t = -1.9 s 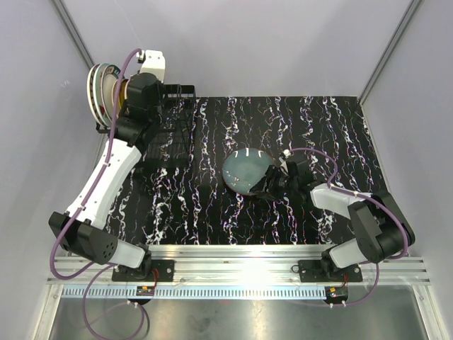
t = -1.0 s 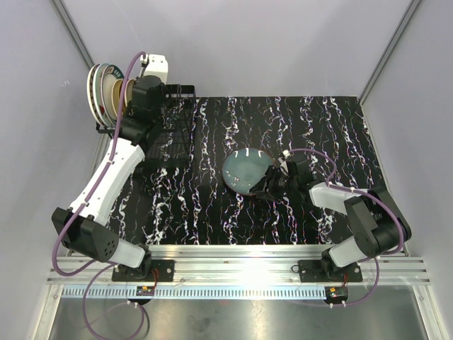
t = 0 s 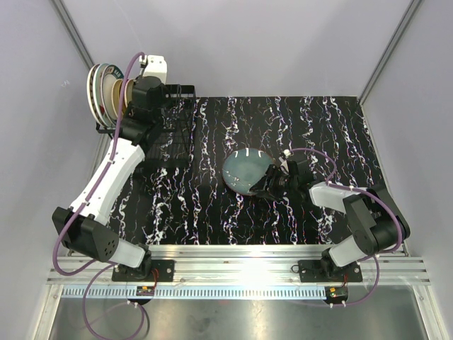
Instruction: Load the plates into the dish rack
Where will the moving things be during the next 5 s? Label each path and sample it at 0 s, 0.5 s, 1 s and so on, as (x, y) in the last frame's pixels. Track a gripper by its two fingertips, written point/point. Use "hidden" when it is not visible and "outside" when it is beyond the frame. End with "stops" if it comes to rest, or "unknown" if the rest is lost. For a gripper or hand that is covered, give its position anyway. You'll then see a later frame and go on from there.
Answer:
teal plate with white blossoms: (249, 171) (249, 171) (249, 171) (249, 171) (249, 171) (249, 171) (249, 171) (248, 171) (248, 174) (246, 174) (244, 182)
robot's left gripper: (145, 94)/(148, 94) (142, 90)/(150, 90) (117, 72)/(142, 71) (95, 90)/(131, 85) (120, 141)/(149, 137) (127, 154)/(155, 150) (128, 154)/(155, 150) (129, 154)/(157, 150) (145, 155)/(171, 153) (167, 158)/(190, 160) (198, 166)/(212, 169)
robot's right gripper: (251, 189)/(257, 194) (250, 190)/(257, 195) (251, 189)/(258, 194) (259, 189)/(268, 196) (268, 187)/(276, 198) (263, 177)/(268, 185) (263, 176)/(266, 181) (265, 179)/(265, 180) (266, 183)/(266, 184) (264, 181)/(265, 182) (266, 186)/(266, 187)

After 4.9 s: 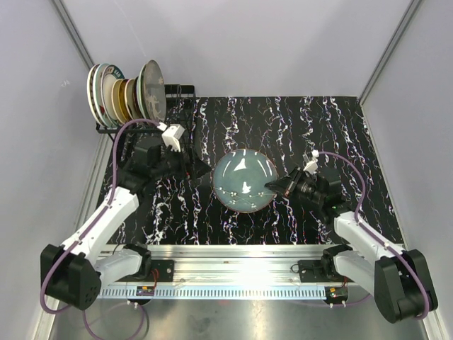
teal plate with white blossoms: (245, 181) (239, 188) (237, 187) (236, 186) (235, 187) (230, 187) (207, 178) (187, 157) (165, 110) (153, 79) (157, 74)
robot's left gripper: (195, 165)/(210, 168) (207, 172)/(217, 174) (216, 174)/(216, 174) (215, 174)/(215, 174) (214, 176)/(214, 176) (210, 176)/(210, 176) (185, 174)/(185, 174) (167, 154)/(167, 154) (131, 86)/(131, 86) (132, 75)/(132, 75) (140, 68)/(140, 68)
robot's right gripper: (266, 185)/(266, 186) (260, 190)/(261, 191) (258, 189)/(258, 189) (256, 186)/(259, 188) (255, 186)/(259, 189) (253, 186)/(259, 189) (256, 184)/(267, 189) (256, 187)/(268, 192) (260, 192)/(262, 193) stops

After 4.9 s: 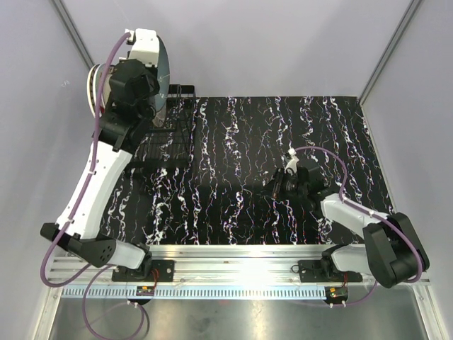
teal plate with white blossoms: (156, 74) (165, 80) (170, 90) (169, 93) (168, 93) (164, 84) (162, 84) (162, 88) (162, 92) stops
robot's left gripper: (138, 68)/(138, 68) (149, 72)/(149, 72) (153, 82)/(153, 82) (154, 86)/(154, 86) (152, 85)/(152, 85) (147, 79)/(147, 79) (146, 79)/(146, 79) (150, 84)/(150, 84) (150, 85)/(150, 85) (152, 86)/(152, 86) (147, 85)/(151, 85)

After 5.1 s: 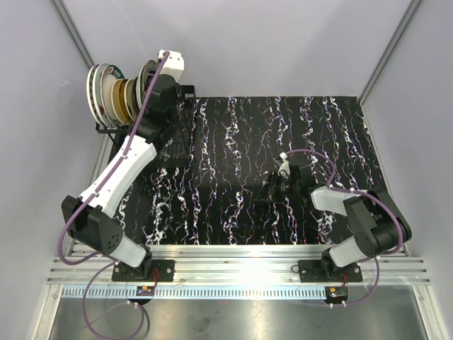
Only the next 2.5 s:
robot's left gripper: (145, 84)/(153, 85) (125, 73)/(149, 74) (96, 78)/(130, 73) (108, 157)/(138, 151) (120, 173)/(148, 168) (114, 173)/(143, 167)
robot's right gripper: (254, 198)/(256, 199) (254, 195)/(256, 196) (255, 192)/(260, 193) (265, 170)/(279, 173) (289, 158)/(312, 167) (291, 151)/(314, 161)

